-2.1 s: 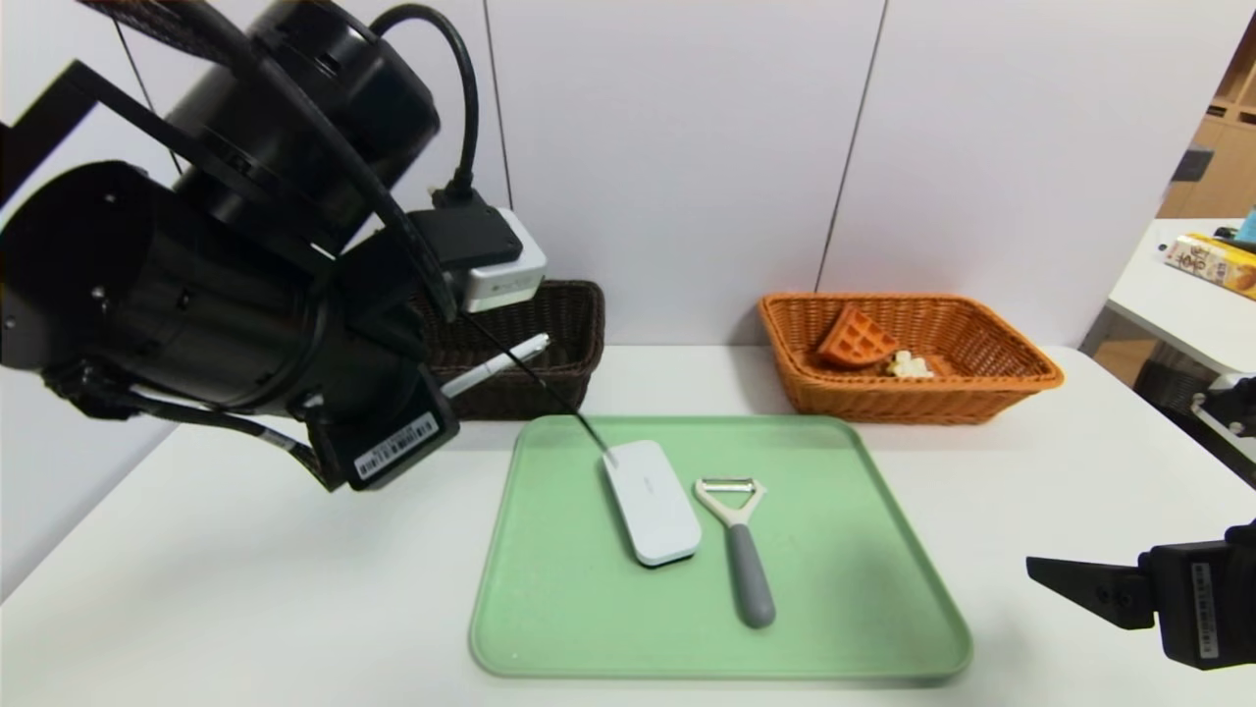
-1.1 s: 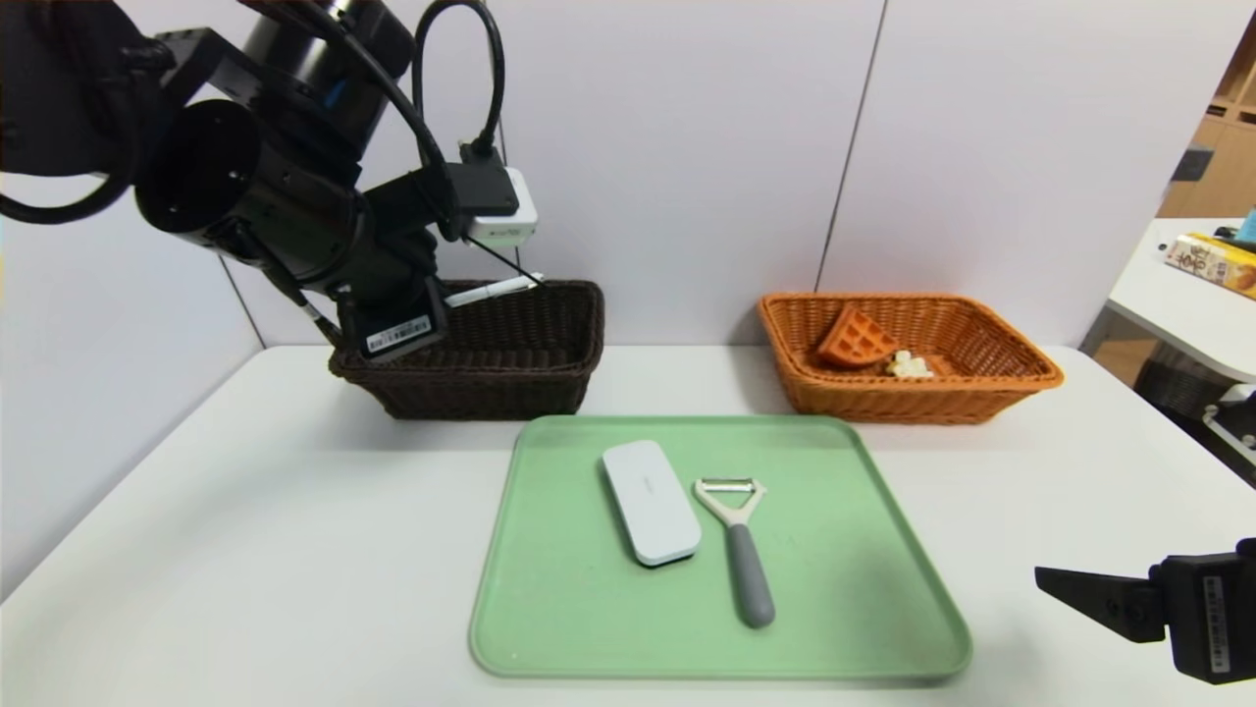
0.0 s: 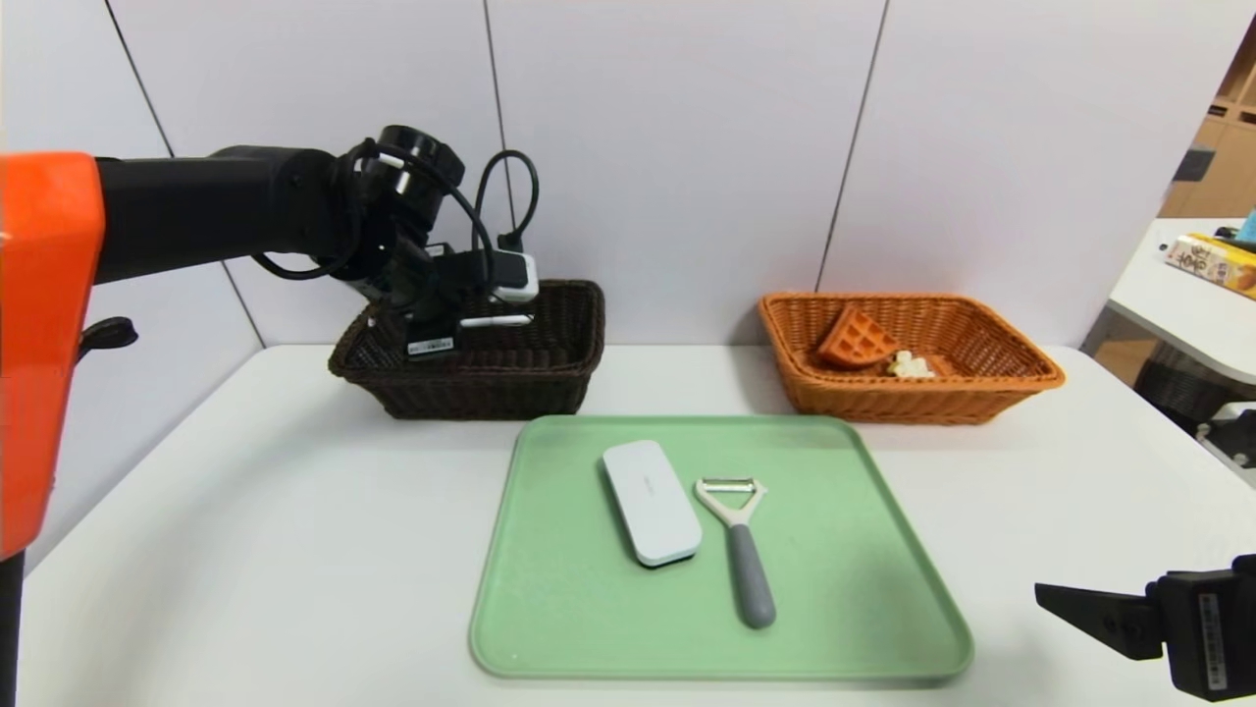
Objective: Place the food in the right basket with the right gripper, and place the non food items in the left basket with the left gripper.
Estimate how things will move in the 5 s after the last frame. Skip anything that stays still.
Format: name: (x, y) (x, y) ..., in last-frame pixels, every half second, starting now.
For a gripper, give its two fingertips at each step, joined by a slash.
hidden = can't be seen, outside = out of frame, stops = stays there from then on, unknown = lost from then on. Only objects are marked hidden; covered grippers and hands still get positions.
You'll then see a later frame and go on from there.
white pen: (487, 322) (487, 340) (485, 358) (483, 371) (483, 371) (483, 371) (483, 371) (483, 371) hidden hidden hidden
robot's left gripper: (461, 324)/(462, 327) (460, 343)/(461, 346) (459, 324)/(462, 361) (449, 282)/(458, 346) (423, 219)/(442, 299) (430, 149)/(483, 250) (439, 169)/(561, 230) (452, 295)/(598, 311) (505, 361)/(641, 373) (556, 421)/(676, 431) (582, 443)/(694, 446)
robot's right gripper: (1044, 595)/(1170, 580) (1033, 591)/(1157, 576) (1032, 602)/(1155, 585) (1026, 608)/(1149, 589) (1028, 607)/(1151, 587) (1018, 602)/(1140, 582) stops

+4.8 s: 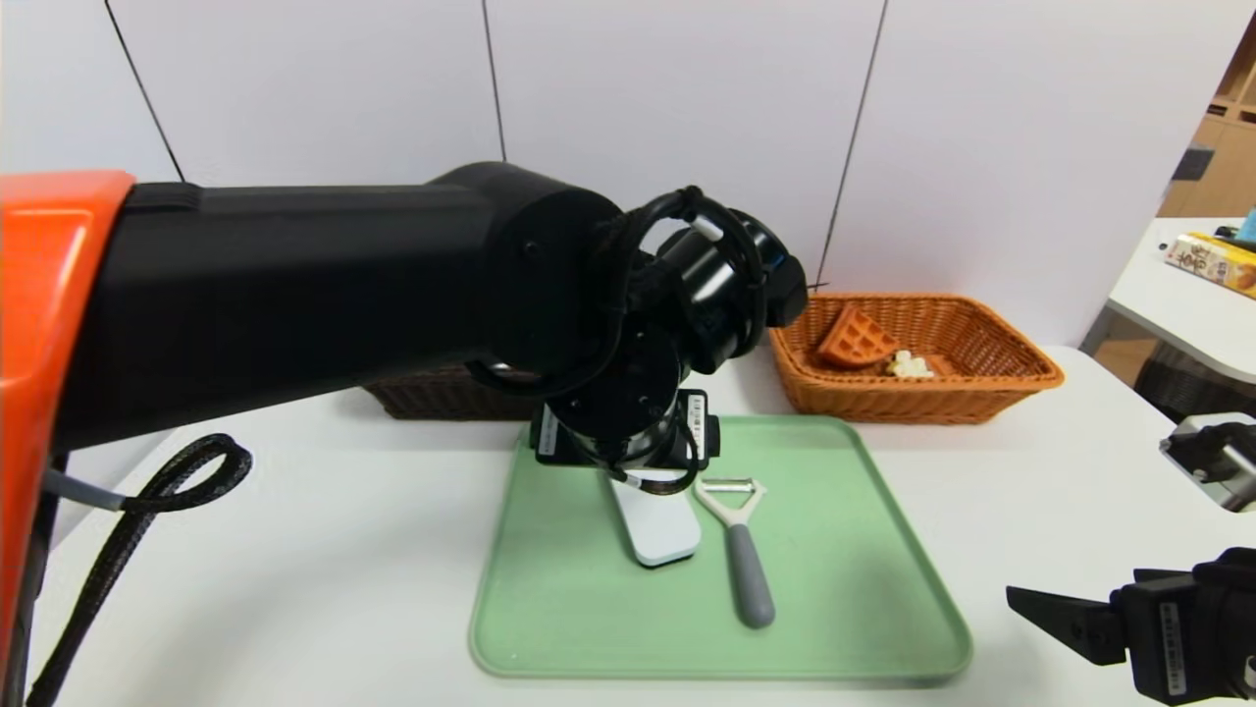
white rectangular case: (650, 501) (650, 501) (650, 501) (650, 501) (650, 501) (647, 502) (642, 500) (634, 466) (608, 335) (537, 201) (458, 211)
robot's left gripper: (572, 441)/(686, 445) (592, 449)/(700, 453) (603, 466)/(706, 470) (599, 476)/(698, 478) (593, 486)/(689, 485) (594, 496)/(688, 493) (613, 495)/(668, 493) (608, 464)/(666, 468) (587, 310)/(653, 336) (513, 163)/(567, 217) (430, 187)/(460, 247)
robot's right gripper: (1016, 599)/(1137, 579) (1017, 603)/(1138, 582) (1018, 604)/(1139, 584) (1022, 611)/(1144, 590) (1027, 610)/(1148, 589) (1034, 614)/(1156, 592) (1033, 617)/(1155, 595) (1033, 623)/(1155, 601) stops

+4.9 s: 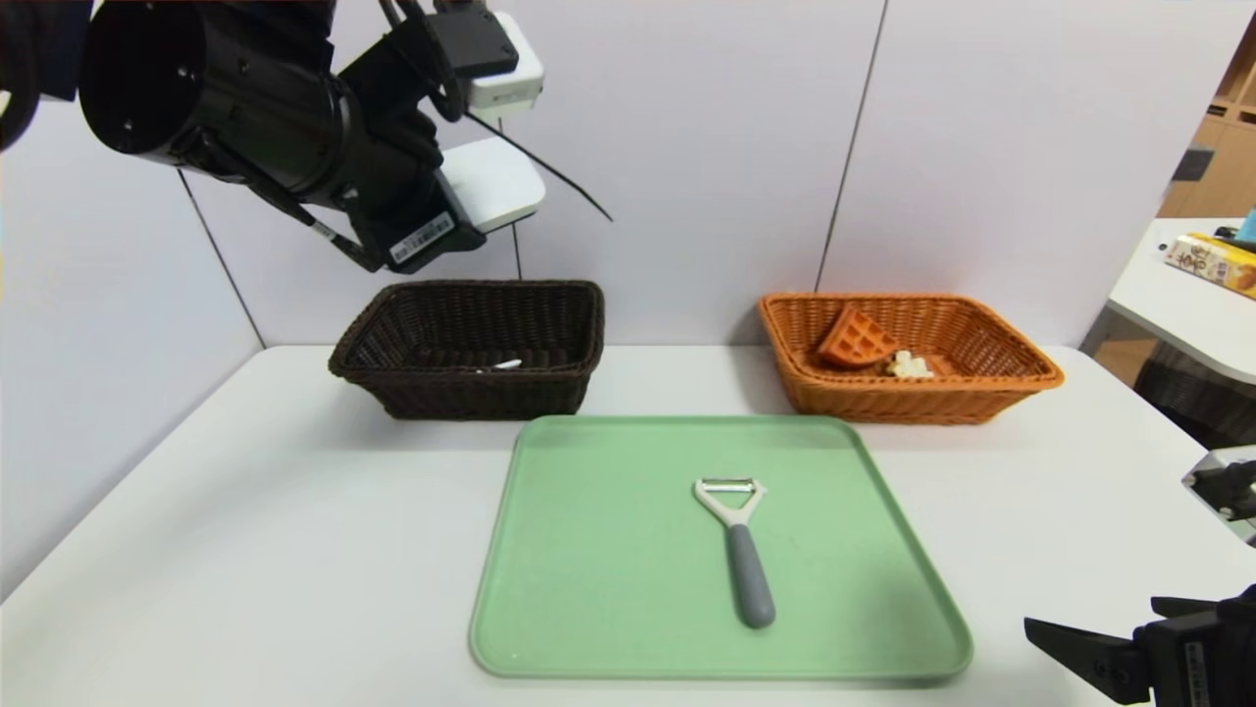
white rectangular case: (461, 196) (450, 252) (455, 293) (460, 314) (467, 334) (472, 356) (477, 357) (477, 357) (477, 357) hidden hidden
robot's left gripper: (444, 171)/(481, 232) (437, 227)/(455, 283) (453, 271)/(459, 322) (460, 292)/(465, 337) (467, 311)/(470, 356) (463, 284)/(472, 347) (460, 249)/(474, 323) (486, 180)/(539, 253) (507, 144)/(614, 186) (538, 254)/(683, 265) (621, 373)/(771, 397)

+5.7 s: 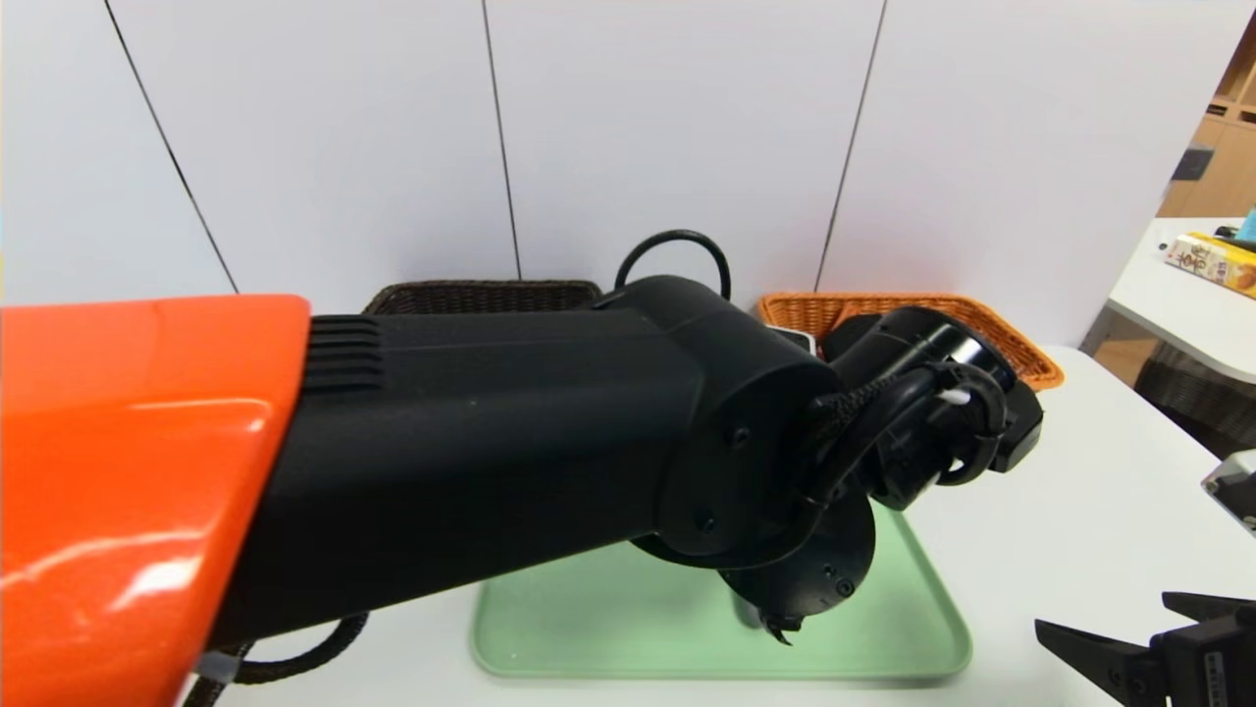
robot's left gripper: (674, 474)/(797, 508) (668, 512)/(778, 543) (669, 531)/(774, 559) (667, 521)/(770, 539) (664, 508)/(763, 513) (659, 521)/(757, 525) (660, 537)/(757, 544) (683, 548)/(745, 555) (699, 551)/(743, 556) (721, 543)/(738, 545) (731, 521)/(749, 526)

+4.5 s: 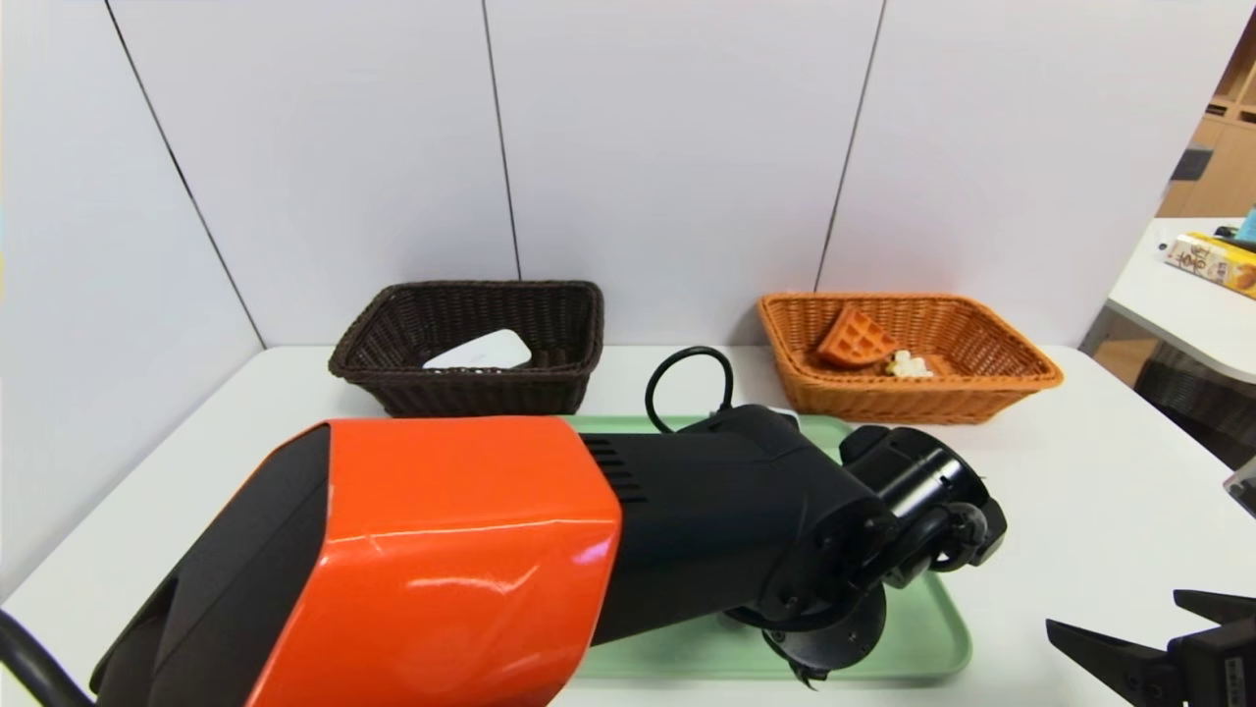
peeler with gray handle: hidden hidden (618, 320) (529, 272) (457, 238) (465, 272) (467, 294) (471, 308) (476, 320) hidden hidden
robot's left gripper: (723, 541)/(740, 544) (730, 518)/(749, 523) (689, 398)/(706, 413) (511, 247)/(521, 265) (436, 229)/(441, 247) (457, 265)/(461, 280) (455, 293)/(456, 307) (468, 305)/(469, 318) (472, 314)/(473, 327) (473, 299)/(477, 347) (470, 284)/(477, 352)

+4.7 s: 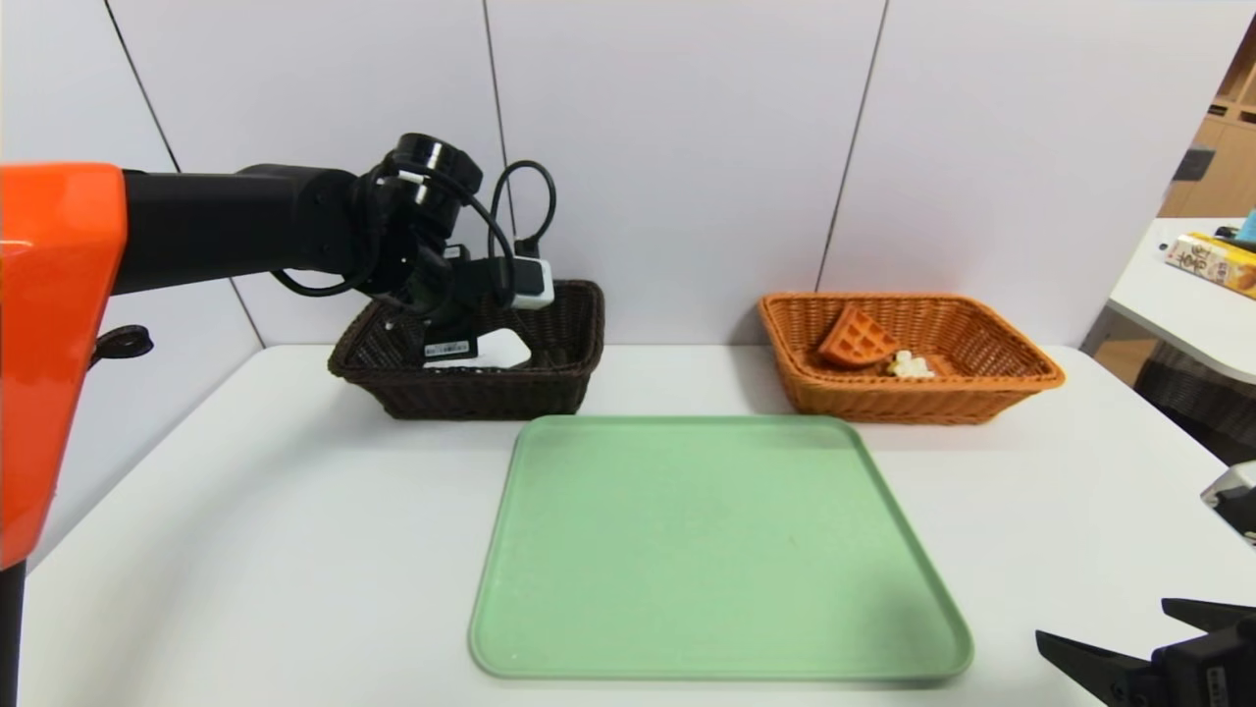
robot's left gripper: (472, 295)/(477, 351) (472, 267)/(482, 339) (470, 201)/(505, 276) (439, 155)/(512, 219) (318, 214)/(421, 268) (61, 351)/(209, 410) outside/(42, 513) outside outside outside outside
robot's right gripper: (1045, 643)/(1165, 609) (1046, 643)/(1167, 608) (1047, 642)/(1167, 605) (1052, 636)/(1174, 600) (1061, 628)/(1189, 595) (1081, 585)/(1217, 563) (1152, 541)/outside outside outside outside outside

